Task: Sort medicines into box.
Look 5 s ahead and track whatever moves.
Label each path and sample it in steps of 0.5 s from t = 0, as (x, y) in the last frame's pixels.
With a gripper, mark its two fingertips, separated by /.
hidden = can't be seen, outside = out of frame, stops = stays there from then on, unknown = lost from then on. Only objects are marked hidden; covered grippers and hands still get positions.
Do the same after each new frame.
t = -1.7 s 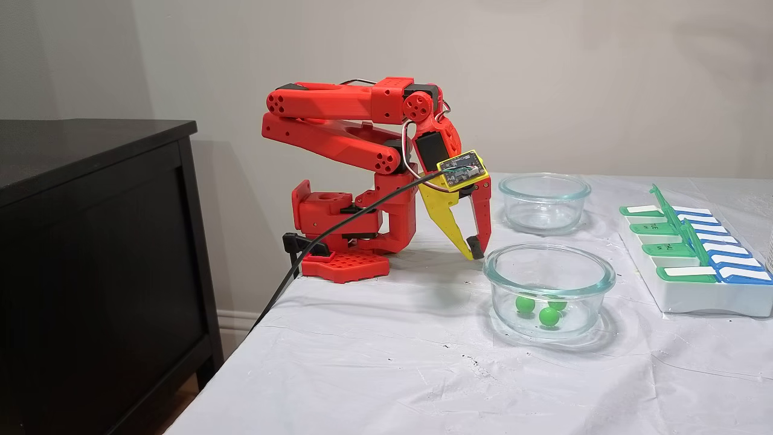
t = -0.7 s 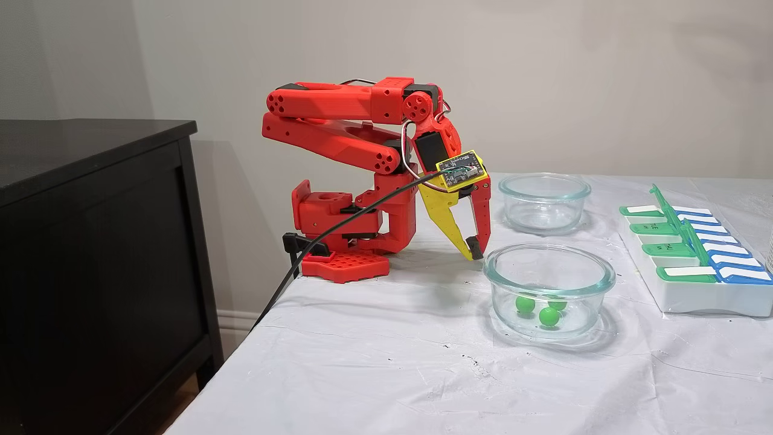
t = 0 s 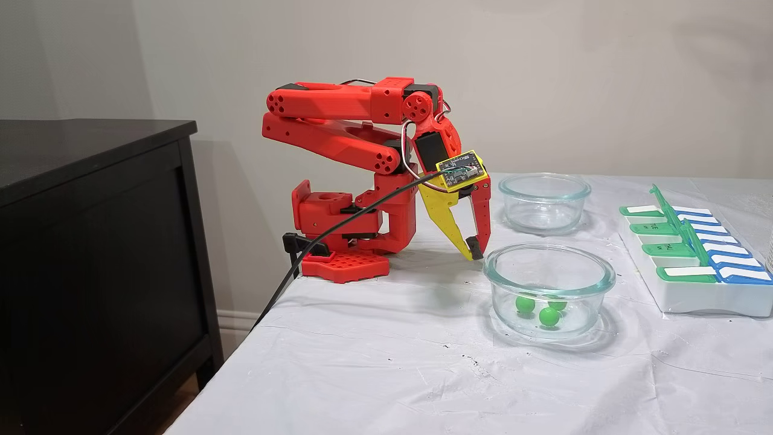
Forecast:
red and yellow gripper: (471, 259)/(479, 257) (472, 255)/(481, 251) (492, 236)/(500, 231) (521, 218)/(530, 213) (551, 217)/(561, 213) (554, 235)/(565, 232) (547, 252)/(564, 251) (546, 263)/(569, 261) (544, 275)/(574, 272) (541, 286)/(573, 282) (537, 296)/(569, 291)

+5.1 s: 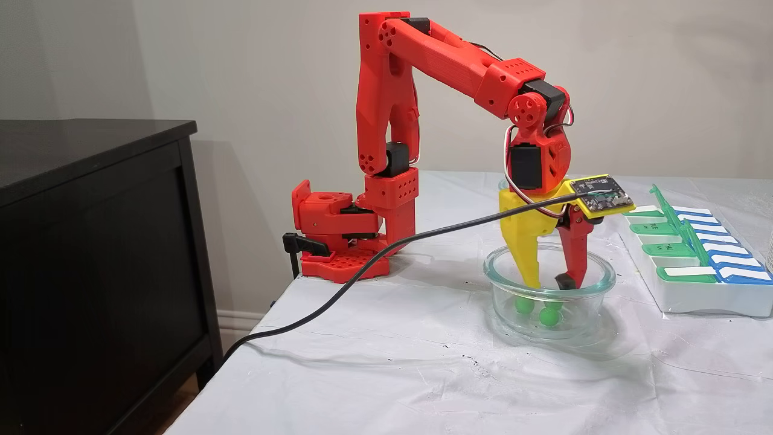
green ball: (557, 301) (557, 301) (557, 297) (576, 247) (617, 193) (640, 205) (647, 197) (638, 224) stops
red and yellow gripper: (536, 298)/(568, 292) (540, 299)/(568, 294) (543, 297)/(567, 292) (563, 254)/(585, 246) (606, 204)/(627, 193) (630, 213)/(647, 204) (638, 205)/(655, 197) (628, 208)/(652, 198) (608, 195)/(622, 192) (559, 225)/(571, 224) (531, 246)/(553, 244)

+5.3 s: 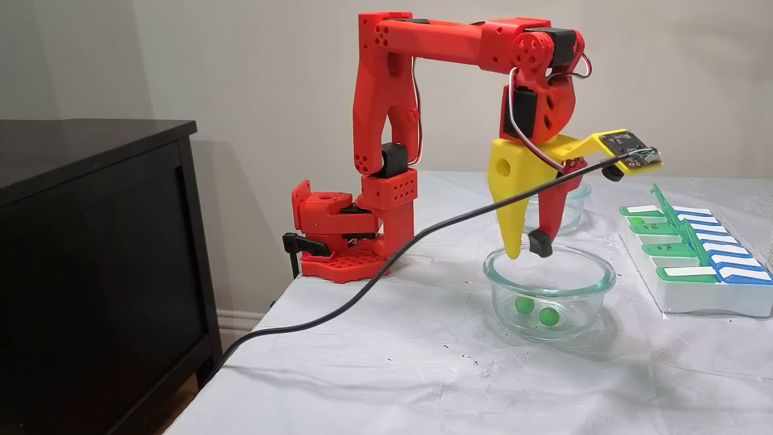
green ball: (525, 303) (525, 303) (525, 303) (525, 303) (525, 304) (524, 306) (524, 306) (551, 275) (596, 223) (628, 200) (642, 219)
red and yellow gripper: (513, 259)/(542, 256) (513, 276)/(542, 272) (512, 294)/(542, 287) (514, 300)/(543, 291) (515, 307)/(542, 298) (511, 312)/(537, 306) (513, 312)/(534, 308) (541, 282)/(560, 277) (586, 233)/(605, 226) (619, 210)/(637, 202) (632, 228)/(650, 220)

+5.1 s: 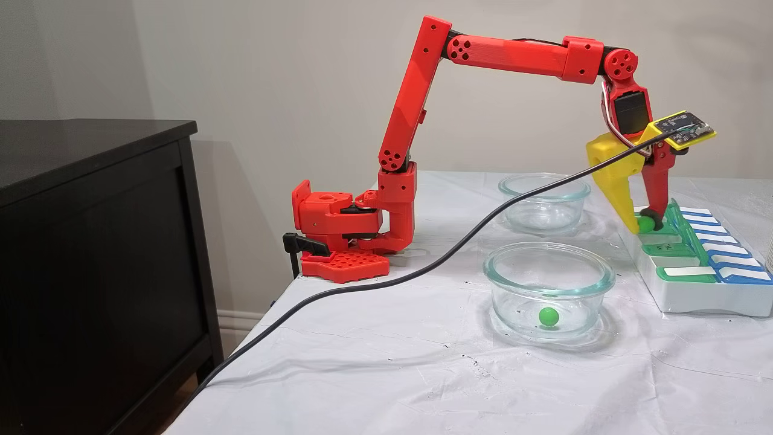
green ball: (548, 317) (548, 317) (548, 317) (548, 317) (548, 317) (548, 317) (548, 317) (549, 317) (548, 317) (547, 317) (566, 297)
red and yellow gripper: (635, 233)/(653, 225) (643, 233)/(664, 224) (606, 226)/(628, 221) (564, 239)/(576, 237) (539, 280)/(556, 275) (538, 300)/(561, 293) (536, 322)/(561, 316) (546, 326)/(567, 320) (545, 326)/(565, 320) (541, 325)/(561, 320) (560, 305)/(579, 301)

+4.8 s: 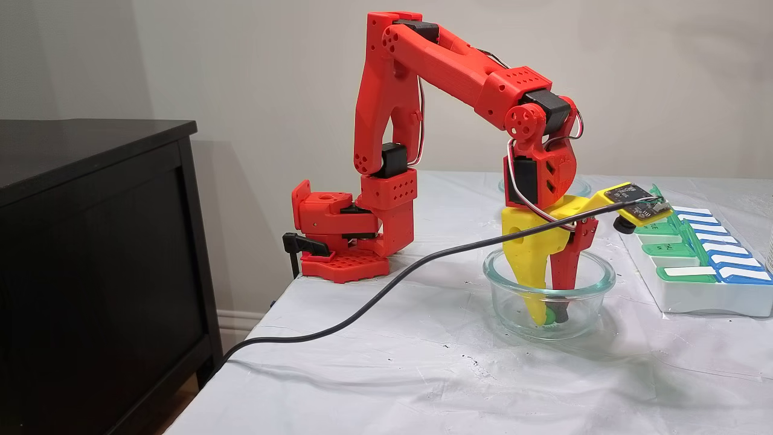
green ball: (546, 317) (589, 274) (633, 232) (647, 245) (662, 257) hidden hidden hidden hidden hidden hidden
green pill box lid: (662, 202) (662, 202) (662, 202) (662, 202) (662, 202) (662, 202) (662, 202) (662, 202) (659, 204) (648, 216) (646, 218)
red and yellow gripper: (540, 325)/(559, 320) (582, 283)/(603, 279) (624, 240)/(646, 237) (640, 249)/(663, 244) (655, 257)/(680, 252) (648, 258)/(680, 254) (650, 182)/(665, 176) (668, 166)/(678, 159) (672, 179)/(681, 173) (647, 216)/(657, 210) (641, 218)/(651, 212)

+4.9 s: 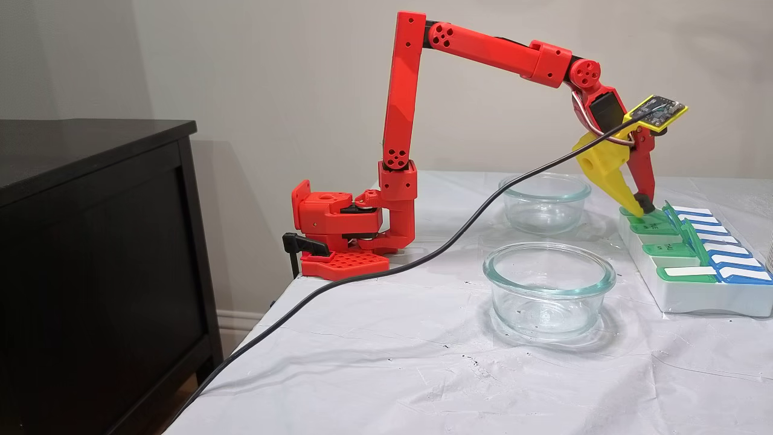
red and yellow gripper: (641, 217)/(651, 211) (641, 220)/(650, 214) (641, 223)/(648, 216) (637, 224)/(643, 217) (635, 224)/(639, 218) (616, 215)/(622, 211) (646, 185)/(656, 178) (684, 179)/(694, 171) (680, 202)/(691, 195) (663, 218)/(674, 212) (655, 220)/(665, 215)

